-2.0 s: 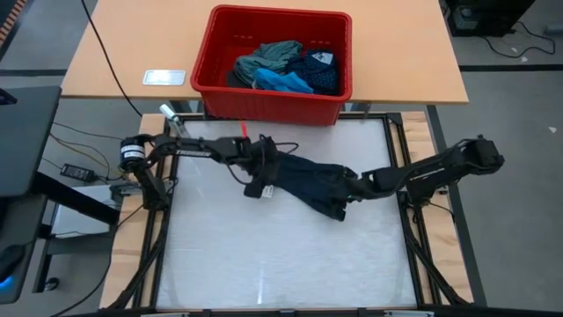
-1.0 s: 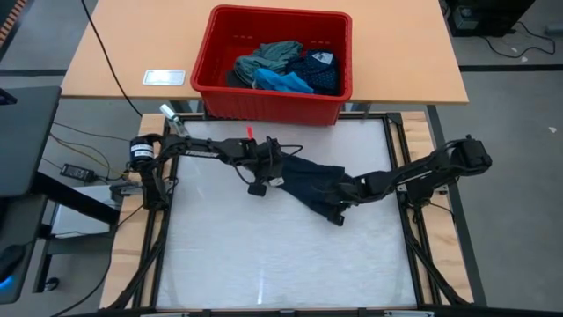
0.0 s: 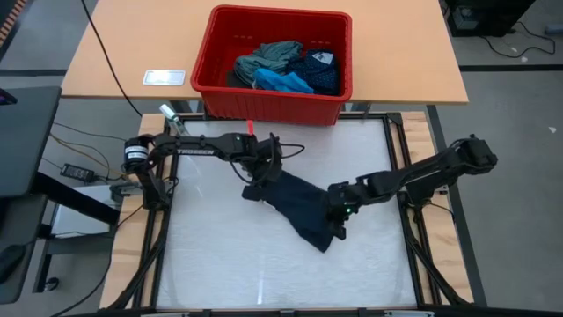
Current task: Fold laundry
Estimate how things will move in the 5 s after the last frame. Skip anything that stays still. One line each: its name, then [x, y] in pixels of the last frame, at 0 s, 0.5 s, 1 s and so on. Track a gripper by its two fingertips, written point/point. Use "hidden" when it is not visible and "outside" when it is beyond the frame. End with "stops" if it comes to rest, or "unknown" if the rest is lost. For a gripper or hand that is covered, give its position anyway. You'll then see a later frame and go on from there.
navy shorts: [298, 206] [303, 209] [306, 215] [307, 217] [306, 217] [296, 225] [295, 225] [296, 224] [295, 220] [295, 196] [292, 190]
robot's left gripper: [270, 181]/[268, 187] [297, 191]/[296, 198] [281, 223]/[281, 230] [295, 214]/[297, 220] [305, 230]/[307, 237] [288, 243]/[289, 249] [271, 221]/[277, 228] [267, 204]/[278, 209] [276, 193]/[283, 197] [285, 178]/[285, 178] [280, 158]/[280, 158]
robot's right gripper: [319, 228]/[320, 225] [325, 210]/[328, 206] [333, 241]/[334, 238] [322, 209]/[324, 205] [329, 219]/[331, 215] [326, 238]/[329, 234] [317, 210]/[321, 203] [306, 199]/[313, 192] [291, 196]/[297, 193] [294, 178]/[294, 178] [299, 154]/[299, 154]

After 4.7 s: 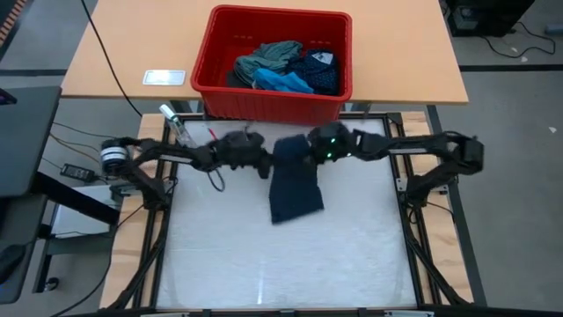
navy shorts: [295, 181] [290, 196] [287, 206] [287, 201] [286, 197] [285, 195] [285, 196] [280, 197] [261, 202] [244, 205] [234, 205]
robot's left gripper: [284, 159]/[284, 159] [280, 191]/[280, 191] [281, 217]/[281, 217] [280, 198]/[280, 198] [274, 184]/[277, 189] [272, 175]/[277, 181] [285, 181]/[289, 186] [279, 196]/[279, 196] [261, 207]/[262, 208] [234, 207]/[234, 207] [223, 205]/[224, 206]
robot's right gripper: [295, 158]/[295, 158] [297, 184]/[297, 184] [301, 214]/[301, 213] [307, 203]/[311, 201] [315, 198]/[321, 195] [326, 203]/[332, 200] [331, 216]/[337, 212] [326, 212]/[334, 212] [328, 212]/[336, 215] stops

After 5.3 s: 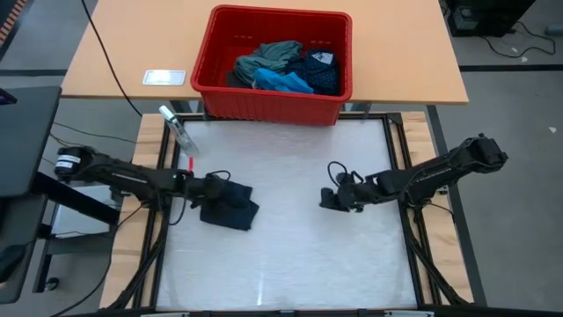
navy shorts: [228, 205] [228, 204] [227, 199] [220, 209] [214, 217] stops
robot's left gripper: [223, 207]/[226, 210] [223, 190]/[228, 194] [237, 181]/[242, 183] [218, 199]/[225, 202] [221, 205]/[228, 207] [229, 135]/[236, 139] [235, 88]/[241, 91] [258, 70]/[261, 75] [269, 76]/[271, 82] [267, 68]/[268, 75] [267, 52]/[269, 59]
robot's right gripper: [319, 203]/[325, 205] [313, 182]/[319, 182] [311, 179]/[317, 178] [304, 161]/[310, 158] [307, 124]/[312, 118] [305, 85]/[310, 81] [307, 82]/[313, 78] [312, 92]/[319, 88] stops

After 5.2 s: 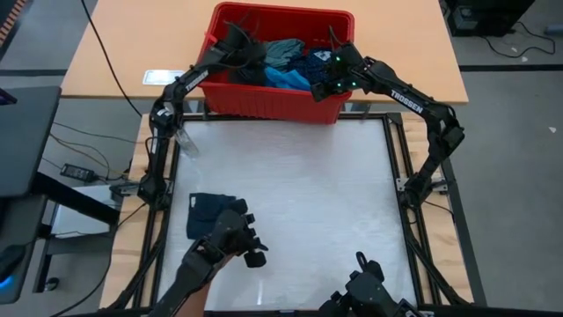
bright blue shorts: [284, 80] [284, 91] [287, 93] [287, 91] [270, 33] [285, 118] [300, 182] [308, 200] [309, 203] [300, 196] [292, 190]
red plastic bin: [276, 62] [275, 71] stops
robot's left gripper: [264, 61]/[267, 68] [268, 91]/[269, 97] [273, 89]/[274, 95] [275, 77]/[275, 77] [270, 19]/[270, 19] [290, 100]/[290, 100] [302, 174]/[303, 178] [290, 180]/[294, 191] [284, 201]/[289, 209] [286, 200]/[289, 206] [295, 187]/[295, 187]
robot's right gripper: [314, 92]/[321, 88] [314, 92]/[321, 89] [314, 92]/[322, 89] [316, 90]/[323, 87] [317, 90]/[323, 87] [328, 92]/[334, 88] [334, 139]/[339, 135] [322, 182]/[326, 179] [321, 205]/[321, 205] [319, 217]/[321, 216] [321, 193]/[324, 192]

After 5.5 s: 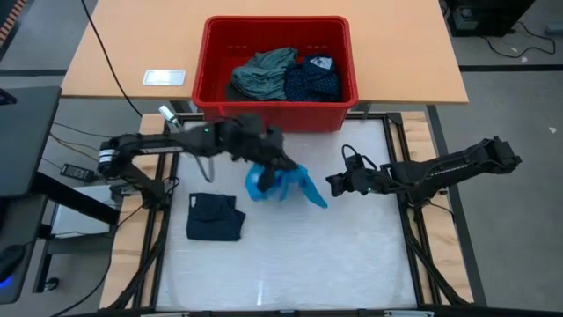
bright blue shorts: [283, 183] [289, 186] [296, 188] [302, 185] [307, 178] [331, 165] [328, 165] [328, 159] [331, 152] [336, 150] [328, 152]
robot's left gripper: [299, 172]/[299, 172] [312, 196]/[312, 196] [312, 181]/[312, 181] [315, 177]/[315, 177] [296, 160]/[300, 170] [294, 160]/[300, 179] [305, 157]/[309, 175] [293, 160]/[293, 160] [289, 149]/[290, 158] [291, 128]/[297, 142] [294, 151]/[296, 161]
robot's right gripper: [326, 179]/[329, 178] [324, 193]/[326, 190] [319, 185]/[324, 175] [316, 183]/[317, 175] [322, 166]/[323, 166] [335, 149]/[335, 148] [336, 146]/[336, 146] [341, 139]/[341, 139] [343, 130]/[343, 129] stops

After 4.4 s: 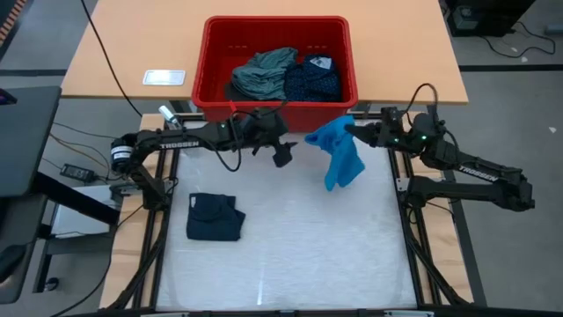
bright blue shorts: [339, 150] [327, 152] [333, 150] [323, 158] [313, 166] [307, 176] [303, 186] [299, 197] [297, 206] [301, 215] [306, 220]
robot's left gripper: [291, 127]/[298, 143] [292, 149]/[294, 157] [296, 140]/[303, 160] [311, 142]/[314, 152] [301, 157]/[302, 157] [286, 206]/[286, 206] [282, 192]/[283, 193] [268, 185]/[268, 187] [265, 179]/[266, 187] [256, 180]/[255, 189] [263, 219]/[254, 228]
robot's right gripper: [343, 127]/[343, 127] [340, 131]/[340, 131] [344, 127]/[344, 127] [345, 127]/[345, 127] [343, 138]/[343, 138] [342, 180]/[342, 180] [334, 169]/[338, 167] [313, 187]/[316, 184] [284, 222]/[287, 219] [309, 247]/[312, 245] [316, 252]/[319, 248]

